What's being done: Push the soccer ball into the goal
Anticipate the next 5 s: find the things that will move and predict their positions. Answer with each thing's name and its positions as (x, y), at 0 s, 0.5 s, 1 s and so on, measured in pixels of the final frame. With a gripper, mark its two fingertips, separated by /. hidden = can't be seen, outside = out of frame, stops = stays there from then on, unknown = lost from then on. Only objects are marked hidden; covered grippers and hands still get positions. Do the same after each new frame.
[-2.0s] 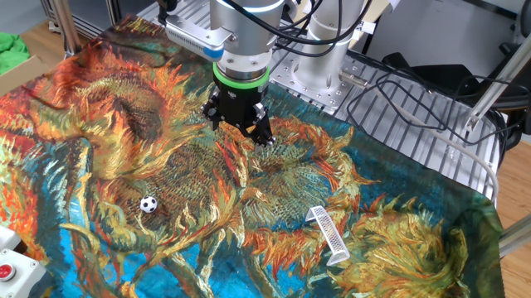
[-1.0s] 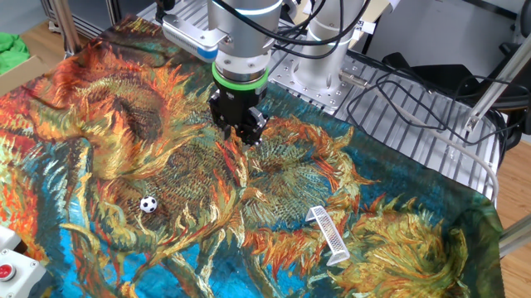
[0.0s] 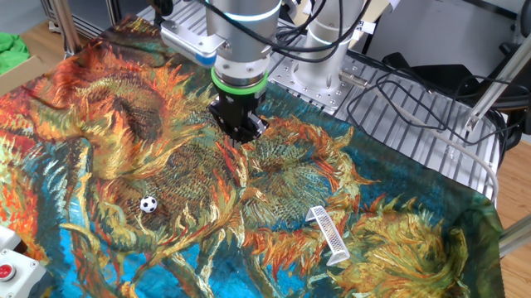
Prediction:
gripper: (236, 146)/(236, 146) (224, 155)/(224, 155) (203, 168)/(203, 168) (180, 181)/(180, 181) (160, 189)/(160, 189) (160, 186)/(160, 186) (157, 187)/(157, 187) (156, 188)/(156, 188) (157, 187)/(157, 187) (157, 187)/(157, 187) (142, 195)/(142, 195)

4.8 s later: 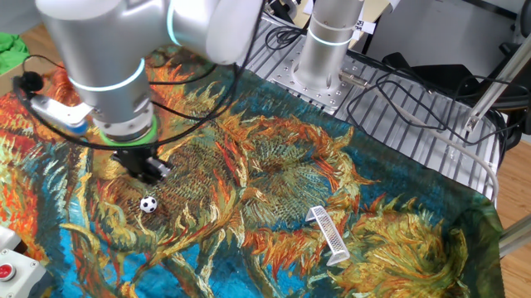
small black and white soccer ball: (149, 204) (149, 204) (149, 204) (149, 204) (153, 199) (157, 195) (162, 189) stops
gripper: (149, 188)/(149, 188) (136, 200)/(136, 200) (136, 202)/(136, 202) (135, 204)/(135, 204) (137, 204)/(137, 204) (144, 203)/(144, 203) (144, 203)/(144, 203) (144, 202)/(144, 202) (144, 203)/(144, 203) (144, 202)/(144, 202) (140, 195)/(140, 195)

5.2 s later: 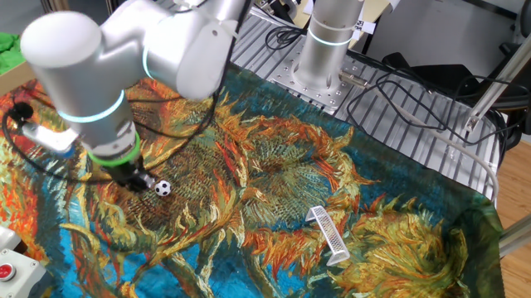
small black and white soccer ball: (163, 188) (163, 188) (163, 188) (171, 190) (181, 198) (188, 206) stops
gripper: (140, 193)/(140, 193) (150, 178)/(150, 178) (149, 180)/(149, 180) (158, 183)/(158, 183) (170, 188)/(170, 188) (186, 191)/(186, 191) (193, 194)/(193, 194) (182, 197)/(182, 197) (172, 201)/(172, 201) stops

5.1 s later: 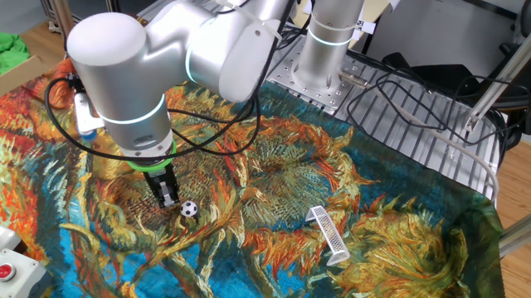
small black and white soccer ball: (189, 209) (189, 209) (202, 206) (211, 196) (217, 188) (220, 182) stops
gripper: (171, 202)/(171, 202) (171, 205)/(171, 205) (184, 208)/(184, 208) (203, 210)/(203, 210) (206, 209)/(206, 209) (202, 209)/(202, 209) (195, 189)/(195, 189) (195, 161)/(195, 161) (203, 157)/(203, 157) (206, 159)/(206, 159) (213, 165)/(213, 165)

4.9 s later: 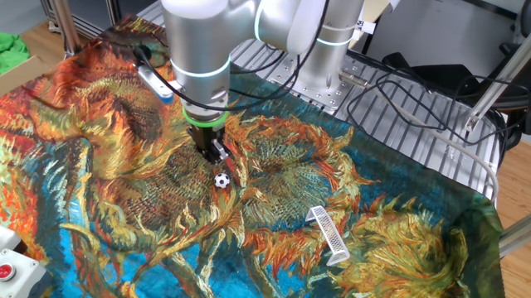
small black and white soccer ball: (222, 180) (222, 181) (230, 193) (230, 190) (230, 188) (227, 188) (227, 189) (227, 189) (227, 188) (229, 189) (231, 189)
gripper: (210, 163)/(210, 163) (215, 170)/(215, 170) (221, 182)/(221, 182) stops

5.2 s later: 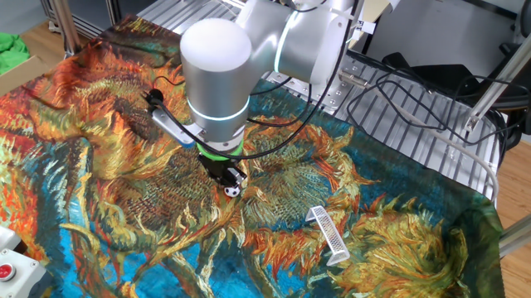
small black and white soccer ball: (232, 190) (234, 190) (243, 194) (254, 200) (262, 206) (268, 214) (266, 220) stops
gripper: (222, 184)/(222, 184) (225, 183)/(225, 183) (233, 185)/(233, 185) (246, 191)/(246, 191) (258, 197)/(258, 197) (267, 204)/(267, 204) (273, 210)/(273, 210) (270, 206)/(270, 206) (258, 203)/(258, 203) (251, 207)/(251, 207) (250, 209)/(250, 209)

